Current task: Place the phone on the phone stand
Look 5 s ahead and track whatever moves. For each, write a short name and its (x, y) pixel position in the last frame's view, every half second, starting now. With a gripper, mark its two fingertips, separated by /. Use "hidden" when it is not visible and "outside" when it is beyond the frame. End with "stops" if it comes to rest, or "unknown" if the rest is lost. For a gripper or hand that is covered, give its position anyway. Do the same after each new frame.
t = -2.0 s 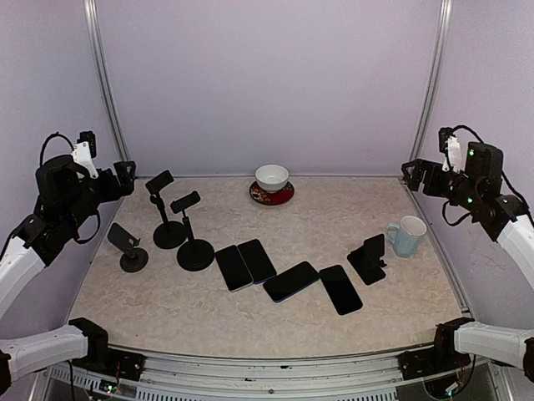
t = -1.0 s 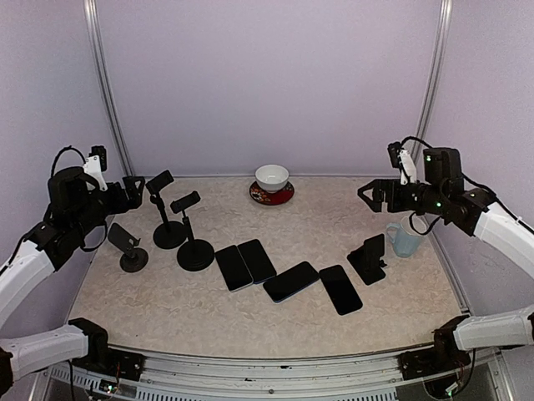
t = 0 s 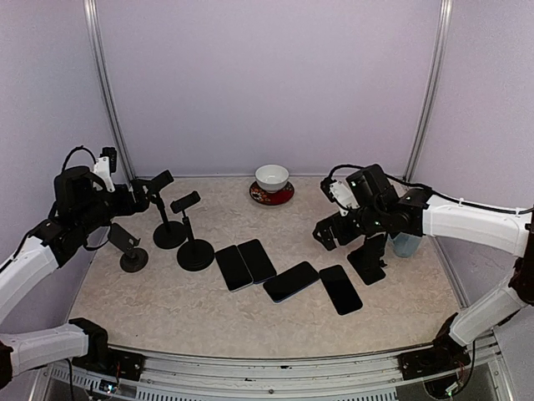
robot's left gripper: (126, 188)/(153, 183) (138, 185)/(163, 185) (147, 188)/(171, 189) (148, 187)/(172, 189) (146, 185)/(171, 188) (146, 185)/(171, 188) (146, 185)/(171, 188) (147, 185)/(171, 188) (147, 185)/(171, 188) (146, 185)/(171, 188) (140, 180)/(165, 183)
robot's right gripper: (314, 235)/(342, 220) (319, 236)/(348, 220) (316, 247)/(345, 231) (314, 263)/(343, 248) (317, 276)/(347, 263) (319, 273)/(350, 261) (322, 281)/(352, 269) (320, 287)/(350, 275) (320, 285)/(347, 276) (324, 283)/(346, 276) (327, 280)/(350, 273)

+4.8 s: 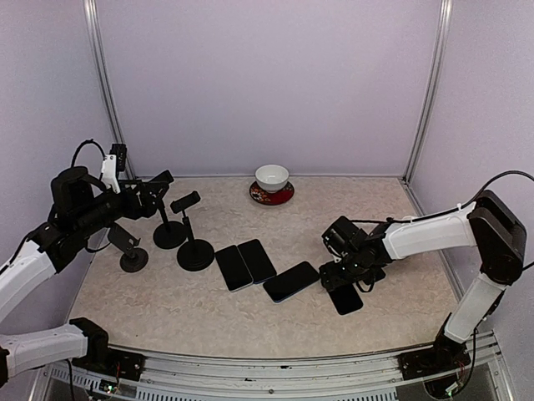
black phone: (341, 289) (345, 277) (345, 243) (336, 228) (326, 223) (327, 223) (326, 220) (323, 218) (313, 218) (277, 201) (239, 184)
robot's left gripper: (142, 183)/(167, 185) (149, 176)/(175, 183) (202, 194)/(231, 214) (247, 218)/(277, 237) (286, 217)/(316, 234) (297, 224)/(325, 238) (306, 231)/(327, 242) (317, 239)/(318, 240) (310, 238)/(312, 239) (272, 217)/(274, 218) (232, 201)/(233, 202)
robot's right gripper: (324, 282)/(346, 275) (328, 268)/(351, 262) (331, 229)/(354, 226) (328, 204)/(351, 204) (313, 208)/(336, 206) (316, 207)/(339, 206) (316, 203)/(339, 203) (311, 204)/(334, 204) (308, 205)/(340, 203) (342, 206)/(375, 205) (351, 235)/(383, 228)

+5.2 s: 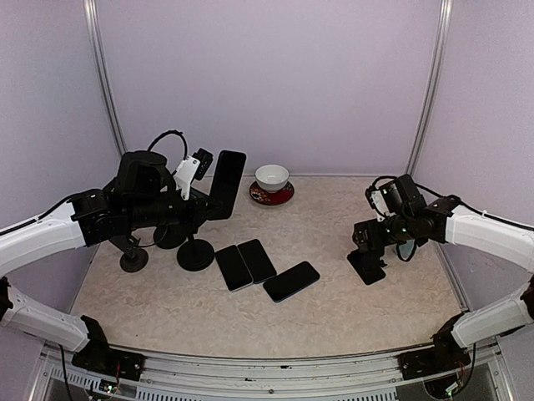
black phone: (225, 185) (209, 193) (206, 186) (204, 185) (203, 185) (202, 185) (200, 183) stops
black folding phone stand: (368, 260) (368, 260) (368, 260) (366, 238) (371, 209) (377, 180) (374, 178) (373, 183) (372, 185) stops
robot's left gripper: (218, 204)/(220, 205) (203, 211)/(204, 212) (201, 204)/(203, 205) (199, 202)/(200, 203) (197, 201)/(199, 201) stops
robot's right gripper: (354, 238)/(385, 230) (355, 243)/(384, 235) (360, 242)/(381, 236) (355, 213)/(376, 209) (358, 183)/(379, 181) (373, 161)/(392, 161) (369, 159)/(388, 159) (367, 167)/(385, 168) stops

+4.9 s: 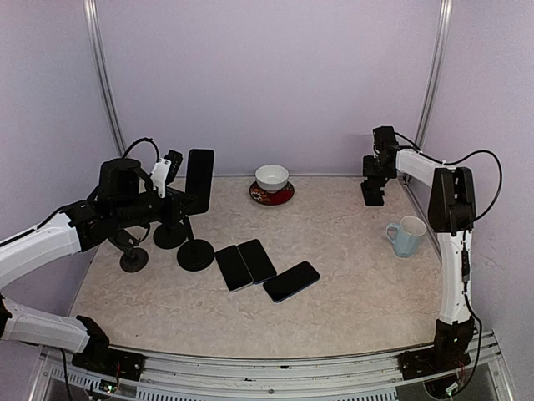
black phone: (198, 182) (198, 182) (197, 181) (201, 179) (235, 166) (279, 168) (306, 182) (321, 210) (324, 210) (325, 209) (333, 199)
robot's left gripper: (195, 199)/(196, 200) (194, 199)/(196, 200) (193, 199)/(195, 199) (193, 198)/(194, 199) (230, 182)/(231, 183) (273, 186)/(274, 187) (299, 201)/(300, 202) (312, 227)/(314, 228) (316, 230)/(318, 231) stops
robot's right gripper: (368, 170)/(386, 172) (367, 170)/(388, 171) (369, 165)/(396, 167) (368, 158)/(398, 165) (359, 143)/(380, 154) (363, 133)/(382, 146) (353, 153)/(379, 160) (330, 169)/(359, 171) (322, 176)/(349, 178) (313, 185)/(337, 188) (312, 186)/(334, 188)

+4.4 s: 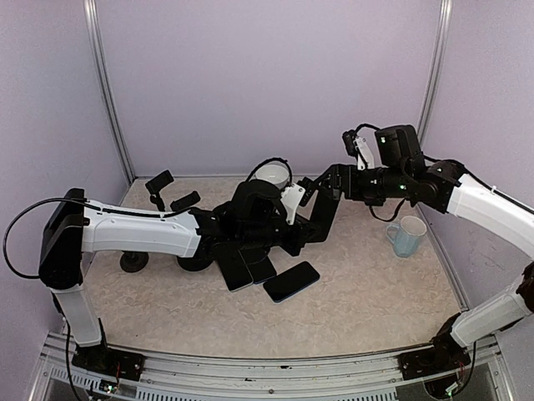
black phone: (324, 210) (332, 201) (340, 191) (349, 182) (365, 170) (376, 163) (377, 165) (379, 167) (379, 167) (377, 172) (378, 173)
robot's left gripper: (317, 229)/(318, 230) (317, 227)/(318, 229) (300, 206)/(324, 220) (223, 178)/(253, 189) (181, 179)/(212, 190) (165, 192)/(195, 202) (159, 187)/(190, 195) stops
robot's right gripper: (314, 184)/(338, 187) (312, 186)/(334, 188) (316, 173)/(338, 174) (341, 164)/(363, 165) (359, 152)/(380, 152) (367, 144)/(387, 144) (374, 148)/(393, 148) (373, 154)/(392, 153) (371, 154)/(390, 153) (370, 157)/(388, 157) (371, 159)/(389, 159)

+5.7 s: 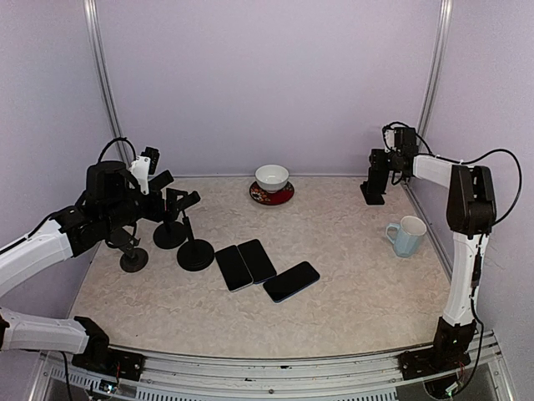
robot's left gripper: (156, 188)/(186, 195) (156, 189)/(186, 195) (156, 189)/(186, 195) (156, 189)/(186, 195) (156, 189)/(186, 195) (156, 189)/(186, 196) (155, 188)/(185, 194) (152, 184)/(182, 190) (135, 175)/(167, 178) (113, 187)/(146, 182) (97, 206)/(125, 192)
robot's right gripper: (372, 158)/(390, 159) (371, 158)/(389, 159) (370, 158)/(388, 159) (369, 158)/(388, 158) (368, 156)/(388, 157) (367, 159)/(392, 158) (355, 155)/(383, 152) (350, 178)/(378, 175) (341, 199)/(368, 194) (336, 201)/(363, 195) (336, 201)/(363, 195)

